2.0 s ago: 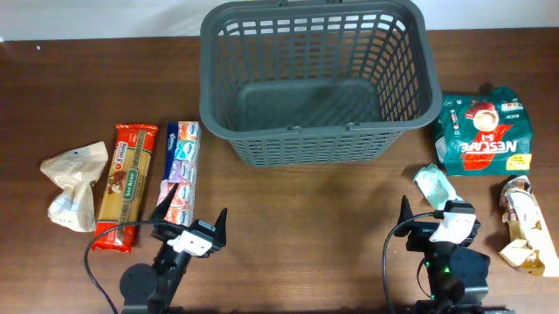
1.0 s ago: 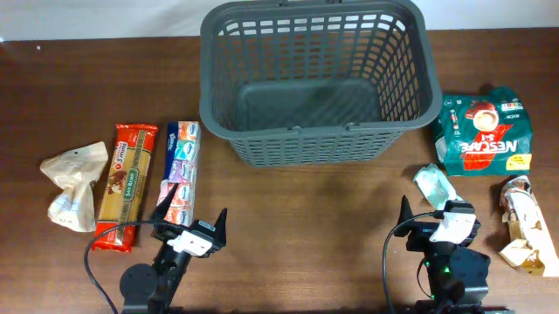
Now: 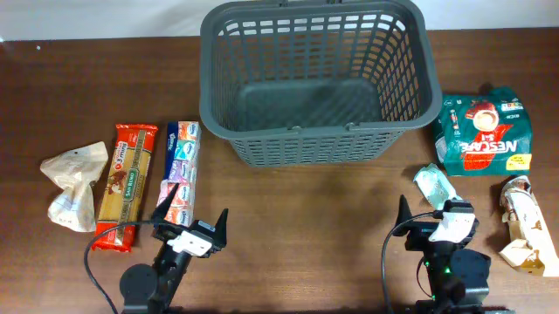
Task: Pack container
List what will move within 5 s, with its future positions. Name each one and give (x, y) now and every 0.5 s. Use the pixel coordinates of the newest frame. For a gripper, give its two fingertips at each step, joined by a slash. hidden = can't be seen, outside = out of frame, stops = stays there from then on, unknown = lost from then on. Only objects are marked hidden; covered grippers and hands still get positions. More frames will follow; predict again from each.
green Nescafe coffee bag: (483, 133) (483, 133) (483, 133) (483, 133) (483, 133) (483, 133) (483, 133) (480, 132) (473, 130) (471, 129) (496, 124)
robot's left gripper: (181, 186)/(224, 207) (149, 187)/(200, 197) (114, 126)/(168, 134) (112, 121)/(164, 129) stops
robot's right gripper: (404, 197)/(450, 199) (397, 198)/(443, 196) (436, 152)/(496, 154) (502, 113)/outside (523, 99)/outside (515, 107)/(544, 131) (522, 112)/(557, 130) (498, 126)/(531, 142) (476, 125)/(497, 134) (492, 129)/(492, 129) (524, 115)/(524, 115)

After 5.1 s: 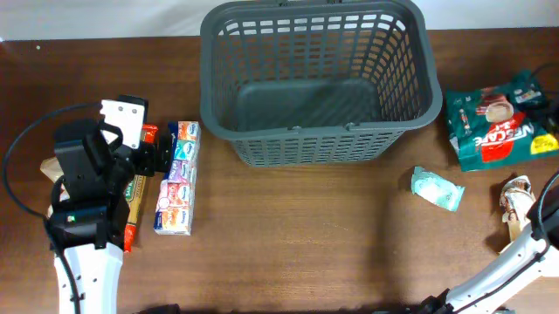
green Nescafe coffee bag: (500, 123) (524, 107) (530, 113) (544, 125) (545, 125) (545, 125) (545, 125) (547, 125) (542, 120) (510, 84) (517, 50)
robot's right gripper: (526, 107)/(526, 107) (549, 74)/(549, 74) (544, 66)/(544, 66) (551, 82)/outside (509, 101)/(549, 114) (511, 121)/(555, 125) (519, 123)/outside (537, 134)/(538, 134) (520, 124)/(521, 124) (490, 85)/(490, 85) (511, 47)/(512, 47)

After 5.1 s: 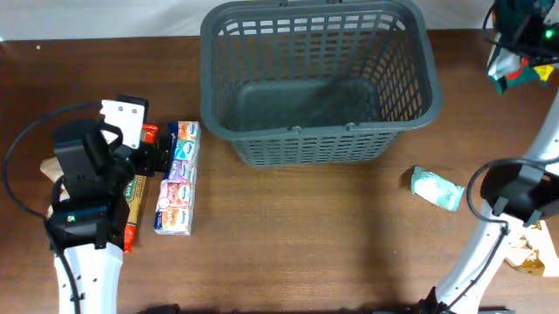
green Nescafe coffee bag: (521, 44) (464, 24) (381, 33) (315, 54) (311, 73) (317, 93) (313, 93) stops
robot's right gripper: (515, 39)/(516, 39) outside (358, 36)/(358, 35) (316, 80)/(317, 80) (320, 104)/(320, 104) (320, 81)/(340, 71) (485, 38)/(527, 37) (547, 138)/outside (524, 188)/outside (512, 210)/(547, 219) (505, 222)/(528, 228)

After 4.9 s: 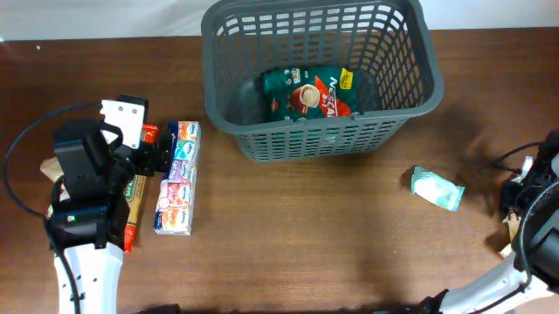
beige printed snack pouch: (528, 229) (524, 230) (524, 157) (471, 70) (393, 52) (346, 69) (341, 91) (342, 96) stops
small mint-green packet: (437, 188) (437, 188) (437, 188) (437, 188) (437, 188) (437, 188) (437, 188) (437, 188) (437, 188) (440, 195) (451, 214)
robot's right gripper: (504, 220)/(532, 228) (520, 225)/(521, 225) (532, 144)/(532, 144) (502, 10)/(503, 10) (350, 33)/(351, 32) (340, 70)/(344, 65) (361, 57)/(389, 40) (538, 89)/outside (433, 163)/(460, 172) (425, 176)/(455, 184) (437, 192)/(438, 192)

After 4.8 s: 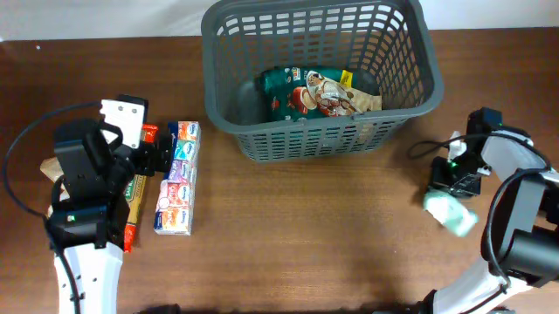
robot's right gripper: (428, 190)/(443, 194) (435, 191)/(438, 192) (440, 162)/(453, 166) (446, 164)/(469, 171) (431, 187)/(457, 193) (421, 197)/(444, 212) (407, 192)/(423, 220) (409, 171)/(424, 209) (411, 188)/(423, 230) (445, 199)/(453, 244) (456, 202)/(463, 245)

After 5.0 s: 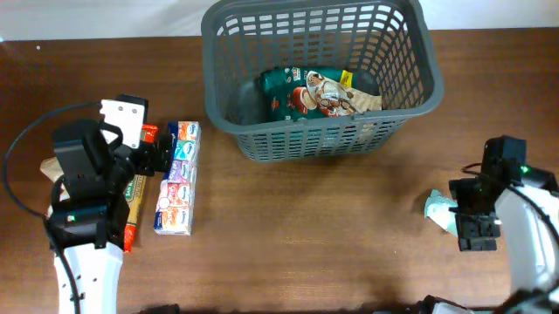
small mint-green packet: (452, 215) (452, 215) (450, 215) (465, 188) (478, 131) (436, 66) (352, 68) (351, 82) (346, 98) (340, 114) (339, 117)
robot's left gripper: (113, 122)/(165, 130) (113, 122)/(165, 130) (113, 122)/(165, 130) (113, 122)/(165, 130) (113, 122)/(165, 130) (113, 122)/(165, 130) (113, 122)/(165, 130) (113, 122)/(165, 130) (113, 122)/(165, 130) (113, 122)/(165, 130) (115, 159)/(164, 159)
robot's right gripper: (456, 202)/(463, 245) (452, 202)/(460, 242) (448, 206)/(455, 234) (448, 215)/(449, 217) (523, 106)/(525, 107) (409, 54)/(411, 54) (340, 67)/(342, 66) (346, 82)/(366, 74) (406, 26)/(464, 15) (550, 63)/outside (540, 78)/outside

